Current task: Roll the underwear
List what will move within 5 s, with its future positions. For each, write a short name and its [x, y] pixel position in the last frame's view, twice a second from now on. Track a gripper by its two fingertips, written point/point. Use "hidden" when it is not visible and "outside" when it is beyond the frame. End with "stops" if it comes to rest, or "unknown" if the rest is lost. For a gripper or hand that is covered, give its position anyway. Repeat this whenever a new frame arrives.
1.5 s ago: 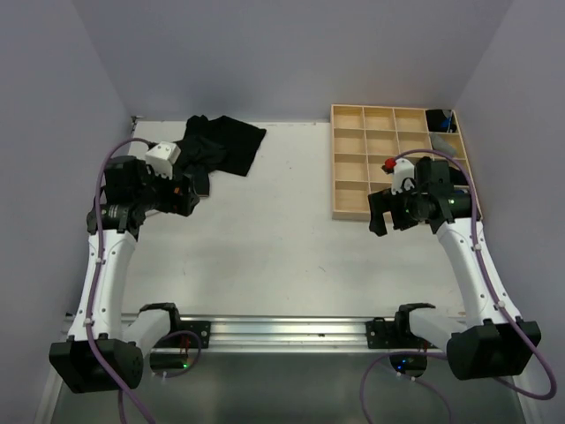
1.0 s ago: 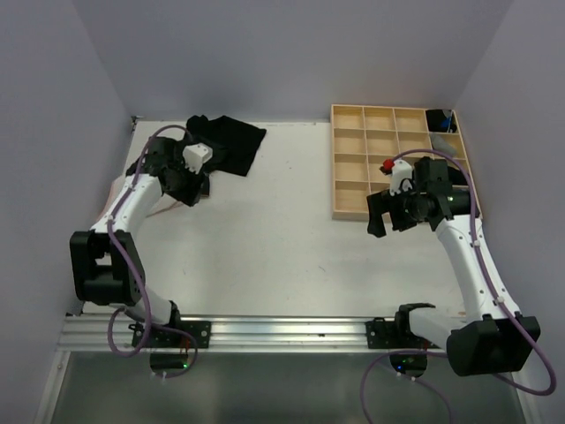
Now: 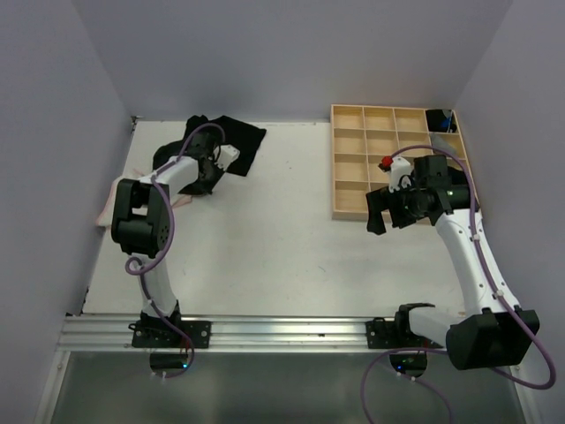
black underwear with grey waistband: [189, 164] [236, 191] [284, 218] [294, 224] [294, 224] [292, 224] [283, 222] [270, 221] stops
robot's left gripper: [208, 190]/[208, 190] [251, 179]/[251, 179] [251, 192]/[264, 210] [240, 227]/[253, 242] [246, 223]/[258, 240] [254, 234]/[256, 239] [246, 226]/[246, 226] [235, 232]/[237, 233] [231, 201]/[242, 216] [267, 188]/[278, 200] [274, 199]/[276, 200]
robot's right gripper: [368, 228]/[396, 217] [364, 220]/[389, 207] [349, 219]/[363, 211] [329, 239]/[341, 228] [333, 250]/[349, 235] [333, 247]/[335, 245] [329, 213]/[329, 213] [303, 207]/[304, 207] [307, 214]/[319, 206] [313, 229]/[323, 224] [308, 238]/[319, 235]

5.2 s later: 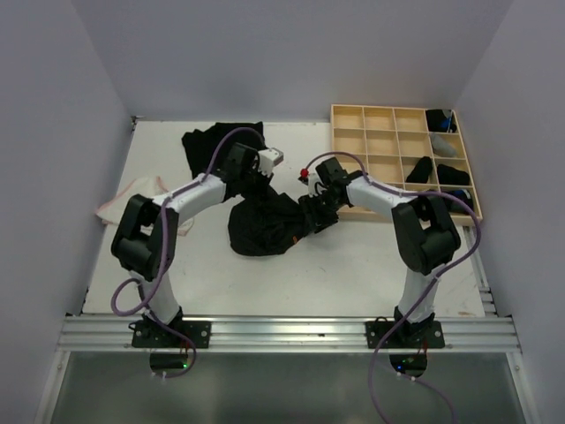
black underwear with grey waistband: [267, 222] [248, 220] [240, 220] [240, 221] [262, 198] [271, 213] [275, 232] [278, 252] [281, 271] [274, 271] [265, 264]
robot's left gripper: [266, 197]/[266, 197] [242, 190]/[242, 190] [238, 193]/[238, 193] [238, 193]/[238, 193] [231, 163]/[231, 163] [231, 183]/[231, 183] [222, 247]/[226, 264] [251, 210]/[258, 231] [272, 235]/[274, 237] [242, 225]/[242, 225] [228, 257]/[228, 257]
robot's right gripper: [304, 234]/[314, 231] [278, 236]/[288, 229] [263, 231]/[272, 222] [270, 232]/[272, 230] [295, 189]/[295, 188] [308, 193]/[308, 192] [330, 281]/[330, 272] [329, 280]/[332, 268] [332, 282]/[334, 272] [322, 255]/[327, 246] [305, 249]/[312, 242]

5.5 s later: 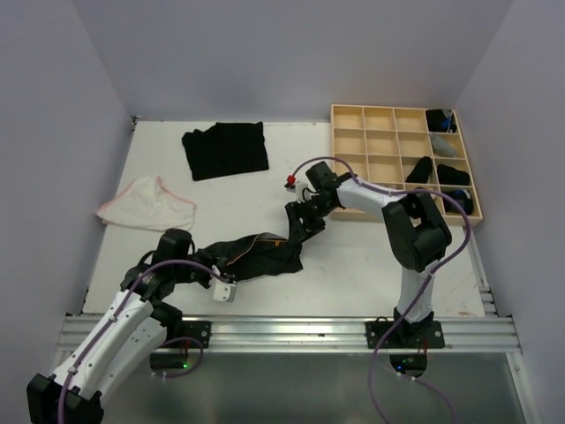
black underwear with grey waistband: [255, 257] [253, 256] [284, 244] [289, 252] [293, 261] [293, 261] [293, 261] [293, 261] [292, 261] stops
robot's left gripper: [228, 260]/[228, 260] [226, 248]/[226, 248] [230, 235]/[232, 256] [242, 259]/[237, 280] [266, 268]/[256, 280] [272, 270]/[260, 280] [271, 274]/[261, 281] [271, 277]/[270, 278] [260, 246]/[260, 246] [244, 266]/[244, 266] [245, 263]/[245, 263]
robot's right gripper: [289, 244]/[300, 241] [293, 236]/[293, 236] [320, 236]/[320, 235] [342, 275]/[342, 275] [345, 279]/[345, 279] [347, 281]/[347, 280] [346, 282]/[346, 281] [346, 283]/[345, 282] [348, 283]/[343, 272] [345, 283]/[338, 258] [335, 276]/[333, 260]

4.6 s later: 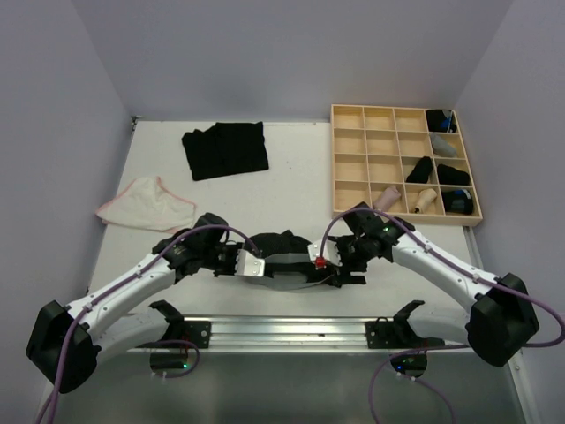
black underwear with grey waistband: [288, 261] [288, 261] [288, 261] [288, 261] [288, 261] [287, 261] [288, 237] [291, 221] [285, 261] [276, 262] [273, 252]
robot's left gripper: [245, 264]/[245, 264] [245, 263]/[245, 263] [245, 263]/[245, 263] [246, 263]/[246, 263] [246, 262]/[246, 262] [246, 263]/[246, 263] [247, 234]/[247, 234] [229, 187]/[229, 187] [223, 229]/[223, 229] [224, 207]/[229, 212] [216, 203]/[223, 210]
robot's right gripper: [342, 283]/[336, 258] [337, 275]/[336, 259] [338, 278]/[337, 261] [338, 281]/[336, 264] [336, 284]/[335, 270] [332, 277]/[331, 274] [339, 246]/[339, 245] [351, 198]/[352, 197] [351, 230]/[351, 230] [322, 210]/[327, 199] [317, 221]/[319, 218]

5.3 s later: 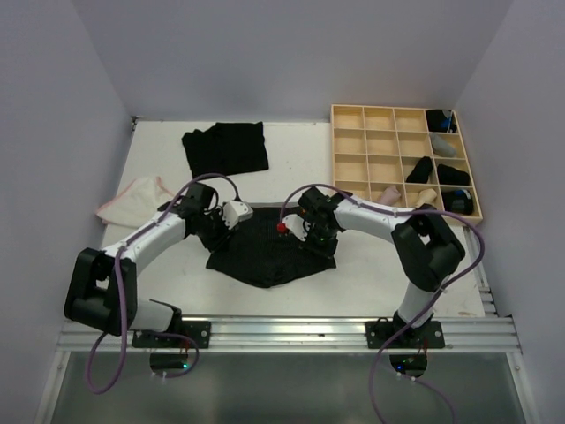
black underwear with grey waistband: [271, 246] [268, 243] [265, 241] [263, 243] [258, 247] stops
robot's left gripper: [223, 242]/[227, 249] [220, 224]/[225, 232] [216, 206]/[223, 214] [222, 241]/[228, 248] [225, 214]/[232, 220] [221, 194]/[229, 201] [220, 191]/[229, 197] [218, 190]/[227, 196] [216, 193]/[222, 196] [220, 194]/[220, 194] [216, 173]/[216, 173]
robot's right gripper: [321, 263]/[322, 261] [298, 286]/[298, 283] [293, 242]/[295, 238] [305, 258]/[305, 257] [273, 296]/[274, 293] [267, 214]/[272, 208] [276, 194]/[287, 185] [279, 199]/[291, 189] [279, 195]/[286, 188] [280, 192]/[280, 191] [282, 177]/[282, 177]

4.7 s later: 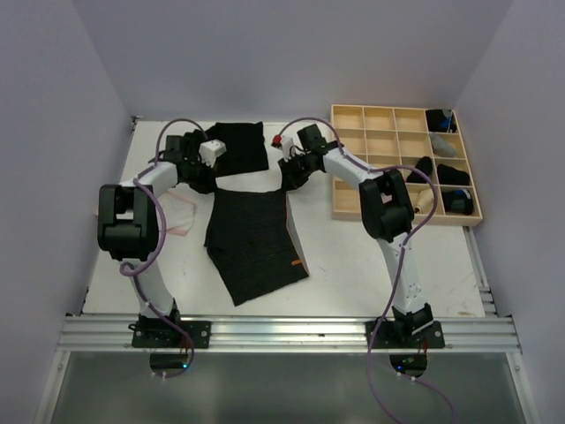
black underwear with grey waistband: [253, 244] [257, 247] [260, 250] [262, 254] [264, 259] [263, 258] [263, 256] [262, 254] [261, 251] [260, 249] [259, 247]
robot's left gripper: [217, 189]/[217, 189] [216, 193]/[216, 193] [230, 260]/[230, 260] [226, 267]/[226, 275] [233, 237]/[235, 247] [225, 248]/[227, 253] [224, 234]/[230, 248] [239, 250]/[241, 267] [240, 262]/[241, 279] stops
robot's right gripper: [283, 189]/[283, 189] [287, 185]/[287, 185] [300, 261]/[300, 260] [305, 275]/[303, 264] [297, 267]/[298, 263] [289, 254]/[291, 252] [297, 217]/[299, 215] [308, 251]/[311, 251] [301, 250]/[304, 251] [298, 262]/[299, 263] [291, 249]/[291, 249]

